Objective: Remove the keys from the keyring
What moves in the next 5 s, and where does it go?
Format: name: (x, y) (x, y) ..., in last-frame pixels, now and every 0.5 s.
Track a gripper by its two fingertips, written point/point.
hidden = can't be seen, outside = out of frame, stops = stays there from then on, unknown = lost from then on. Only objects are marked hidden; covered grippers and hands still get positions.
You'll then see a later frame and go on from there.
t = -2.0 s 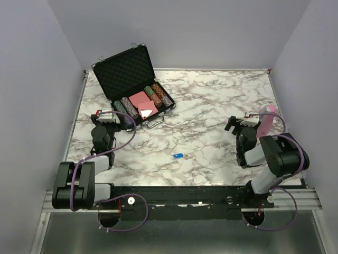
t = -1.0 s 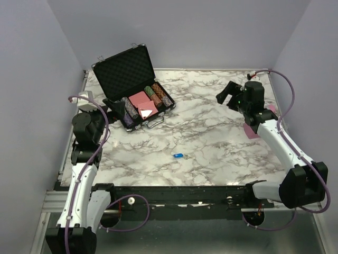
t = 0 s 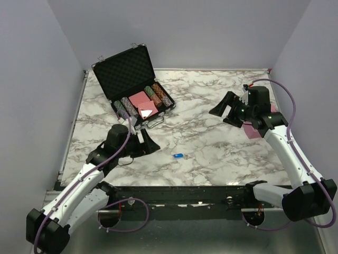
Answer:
keyring with keys and blue tag: (181, 156) (181, 156) (181, 156) (181, 156) (181, 156) (182, 154) (181, 144) (172, 131) (159, 126) (145, 124) (136, 123)
robot's left gripper: (147, 150)/(159, 147) (158, 156)/(169, 152) (167, 157)/(175, 152) (172, 157)/(179, 154) (176, 155)/(180, 153) (180, 152)/(180, 152) (179, 142)/(179, 142) (169, 128)/(169, 128) (158, 123)/(158, 123) (136, 121)/(136, 121) (130, 120)/(130, 120)
robot's right gripper: (211, 112)/(223, 119) (212, 115)/(224, 123) (211, 118)/(224, 127) (211, 120)/(224, 128) (212, 120)/(224, 128) (212, 120)/(225, 128) (209, 116)/(219, 124) (209, 107)/(210, 113) (182, 91)/(183, 96) (149, 108)/(145, 107) (139, 117)/(135, 114)

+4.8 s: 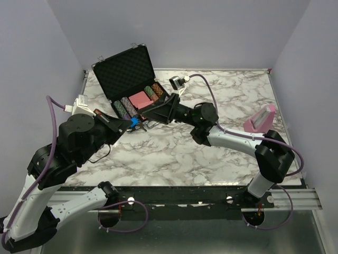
keyring with keys and blue tag: (137, 123) (135, 122) (132, 122) (131, 122) (129, 122) (129, 122) (129, 123) (132, 128) (143, 142) (153, 155) (158, 163)
robot's left gripper: (131, 121)/(131, 121) (129, 120)/(129, 120) (127, 120)/(127, 120) (126, 120)/(126, 120) (124, 120)/(124, 120) (124, 120)/(124, 120) (123, 120)/(123, 120) (119, 124)/(122, 119) (111, 136)/(116, 135) (142, 145)/(145, 150) (148, 153)/(150, 157)
robot's right gripper: (142, 114)/(137, 111) (138, 118)/(134, 115) (134, 120)/(131, 117) (131, 122)/(130, 120) (130, 123)/(129, 121) (130, 122)/(129, 121) (129, 123)/(129, 122) (128, 125)/(128, 125) (142, 142)/(142, 142) (151, 157)/(151, 157) (156, 161)/(156, 161)

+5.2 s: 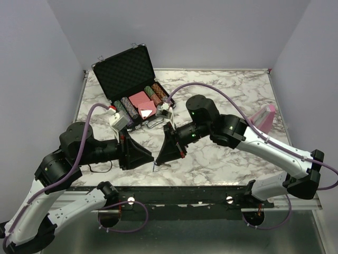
keyring with keys and blue tag: (159, 165) (160, 165) (160, 166) (159, 165) (160, 164) (161, 160) (157, 155) (152, 148) (149, 141) (156, 140) (164, 143)
robot's left gripper: (152, 154)/(154, 158) (156, 155)/(157, 158) (155, 155)/(157, 158) (156, 156)/(156, 157) (156, 157)/(156, 157) (157, 154)/(157, 154) (153, 147)/(153, 147) (149, 140)/(149, 140) (142, 135)/(142, 135) (131, 129)/(135, 132) (143, 135)/(149, 140)
robot's right gripper: (157, 162)/(157, 162) (157, 163)/(157, 163) (157, 164)/(157, 164) (157, 162)/(157, 162) (157, 161)/(157, 161) (158, 157)/(158, 157) (154, 150)/(154, 150) (150, 143)/(150, 143) (150, 135)/(150, 135) (155, 134)/(155, 134) (165, 140)/(165, 140)

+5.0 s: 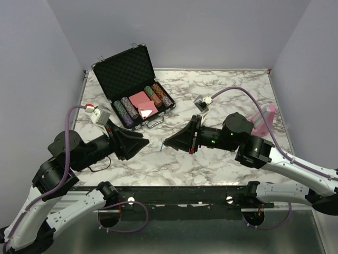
keyring with keys and blue tag: (164, 143) (158, 147) (157, 149) (156, 149) (157, 155) (158, 159) (159, 150) (160, 132) (165, 124) (175, 126) (178, 132)
robot's left gripper: (143, 135)/(149, 140) (155, 139)/(156, 142) (152, 138)/(154, 142) (155, 140)/(155, 140) (157, 148)/(157, 148) (158, 153)/(159, 156) (142, 140)/(145, 153) (136, 125)/(139, 129) (128, 122)/(133, 124) (152, 122)/(156, 123) (160, 126)/(162, 128)
robot's right gripper: (165, 140)/(165, 140) (159, 143)/(159, 143) (157, 146)/(157, 146) (155, 145)/(155, 145) (155, 153)/(155, 153) (156, 159)/(156, 159) (155, 146)/(155, 146) (149, 130)/(149, 130) (166, 119)/(166, 119) (180, 124)/(180, 124) (178, 131)/(178, 131)

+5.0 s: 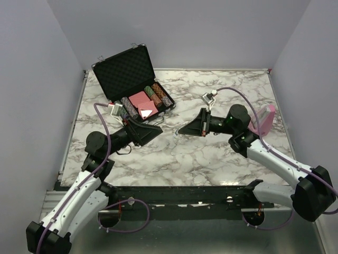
keyring with keys and blue tag: (178, 132) (173, 134) (172, 135) (171, 135) (173, 136) (176, 143) (175, 144) (174, 140) (174, 133) (169, 139) (167, 139)
robot's left gripper: (160, 126)/(162, 128) (170, 127)/(172, 129) (170, 127)/(172, 128) (171, 127)/(172, 128) (173, 127)/(173, 127) (176, 135)/(176, 135) (175, 138)/(176, 141) (155, 124)/(161, 128) (154, 130)/(159, 131) (159, 126)/(162, 129) (161, 128)/(163, 130)
robot's right gripper: (179, 131)/(179, 131) (174, 131)/(174, 131) (172, 134)/(172, 134) (172, 133)/(172, 133) (171, 133)/(171, 133) (174, 140)/(174, 140) (174, 145)/(174, 145) (172, 126)/(172, 126) (173, 132)/(173, 132) (167, 138)/(167, 138) (166, 137)/(166, 137)

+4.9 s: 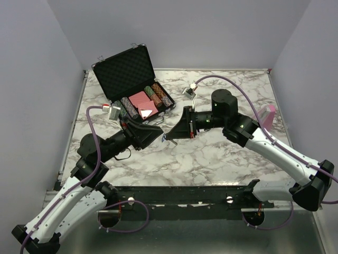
keyring with keys and blue tag: (167, 139) (167, 140) (167, 140) (168, 145) (168, 151) (169, 154) (167, 157) (167, 161) (167, 160) (165, 156) (162, 153)
robot's left gripper: (160, 127)/(162, 129) (163, 130)/(163, 130) (165, 132)/(165, 132) (166, 137)/(166, 137) (167, 144)/(167, 144) (168, 147)/(168, 147) (169, 150)/(169, 150) (169, 155)/(169, 155) (165, 147)/(169, 155) (153, 132)/(160, 140) (153, 137)/(157, 143)
robot's right gripper: (166, 136)/(166, 136) (165, 137)/(165, 137) (164, 139)/(164, 139) (164, 143)/(164, 143) (166, 150)/(166, 150) (167, 153)/(167, 153) (168, 155)/(168, 155) (168, 160)/(168, 160) (168, 160)/(168, 160) (164, 154)/(164, 154) (162, 152)/(162, 152)

